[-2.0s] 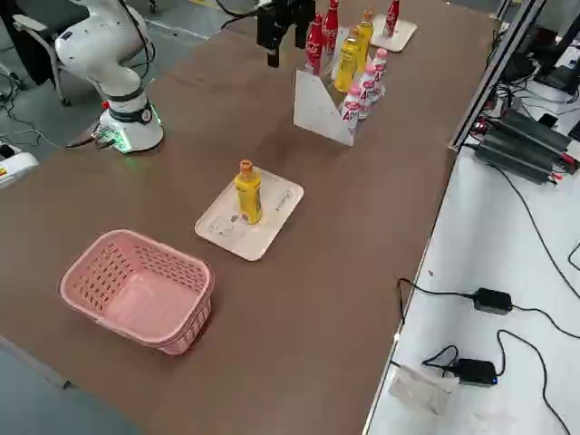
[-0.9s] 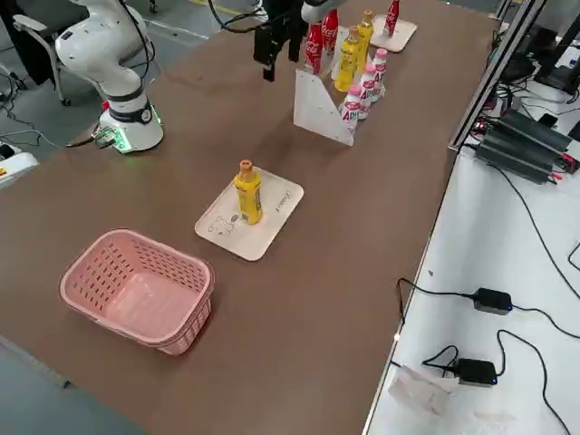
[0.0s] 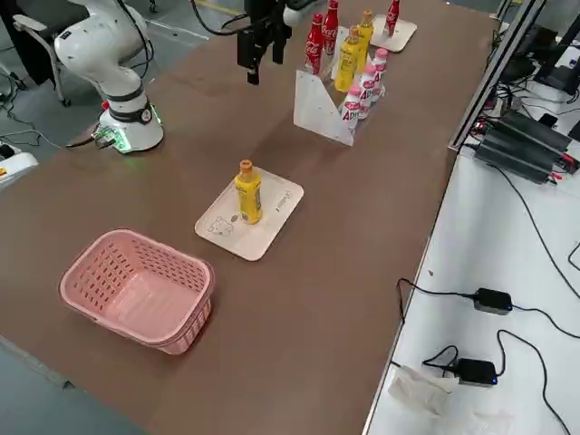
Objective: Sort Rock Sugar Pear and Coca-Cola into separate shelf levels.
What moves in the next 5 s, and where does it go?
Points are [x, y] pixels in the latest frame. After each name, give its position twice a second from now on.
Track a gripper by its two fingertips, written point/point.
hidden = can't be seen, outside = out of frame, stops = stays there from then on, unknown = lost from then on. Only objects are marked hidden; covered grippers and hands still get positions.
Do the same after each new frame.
red Coca-Cola bottle: [391, 17] [391, 17] [391, 17] [391, 17] [391, 17] [392, 16] [395, 10] [398, 4] [400, 1] hidden hidden
robot's left gripper: outside outside [406, 3]/outside [405, 5]/outside [404, 6]/[406, 1] [404, 6]/[406, 2] [406, 4]/[408, 2] outside outside outside outside
robot's right gripper: [254, 83]/[277, 64] [245, 114]/[266, 94] [230, 155]/[247, 136] [232, 166]/[248, 147] [233, 173]/[248, 154] [235, 174]/[249, 156] [236, 176]/[249, 158] [237, 176]/[247, 161] [238, 174]/[244, 166] [238, 175]/[244, 167] [239, 179]/[252, 160]

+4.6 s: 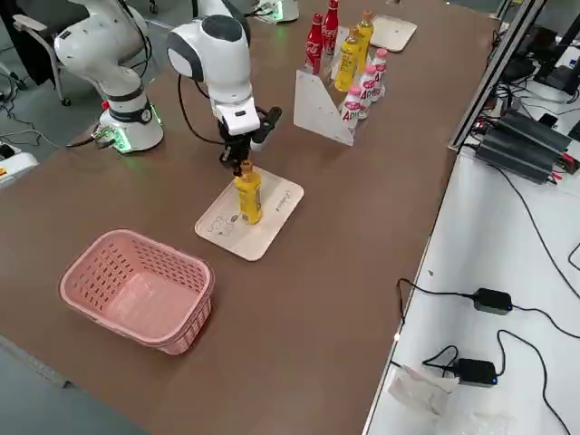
yellow pear drink bottle: [248, 194] [248, 194] [249, 192] [251, 180] [261, 157] [280, 116] [300, 74] [311, 60] [319, 52] [327, 46] [333, 45]
red Coca-Cola bottle: hidden hidden hidden hidden [346, 4] [346, 9] [347, 14] [347, 15] stops
robot's left gripper: outside outside outside outside outside outside outside [353, 4]/outside [356, 5]/[356, 1] [359, 5]/[358, 0] [366, 1]/outside
robot's right gripper: [239, 176]/[245, 166] [240, 179]/[253, 161] [244, 177]/[250, 169] [245, 174]/[251, 166] [255, 141]/[260, 132] [284, 83]/[289, 76] [303, 46]/[308, 40] [315, 14]/[320, 8] [324, 21]/[330, 15] [331, 19]/[336, 14] [338, 20]/[344, 14]

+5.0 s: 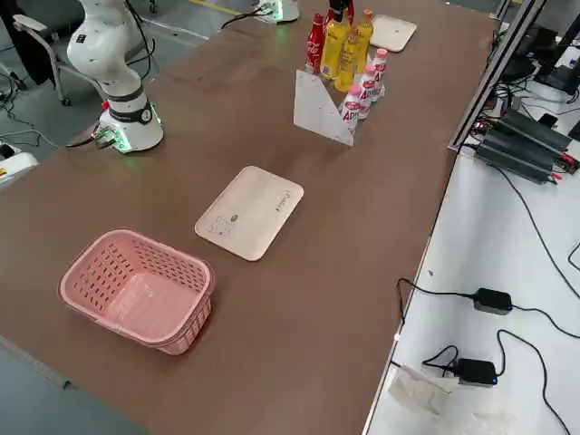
yellow pear drink bottle: [333, 45] [336, 48] [339, 53] [343, 62] [341, 66] [340, 71] stops
robot's left gripper: [366, 1]/outside outside outside outside outside outside outside outside outside outside outside
robot's right gripper: [338, 20]/[344, 14] [341, 15]/[346, 9] [345, 30]/[350, 25] [348, 37]/[353, 31] [344, 48]/[349, 43] [342, 52]/[347, 47] [341, 55]/[346, 50] [337, 55]/[350, 43] [347, 54]/[364, 39] [351, 91]/[364, 70] [322, 99]/[334, 77]

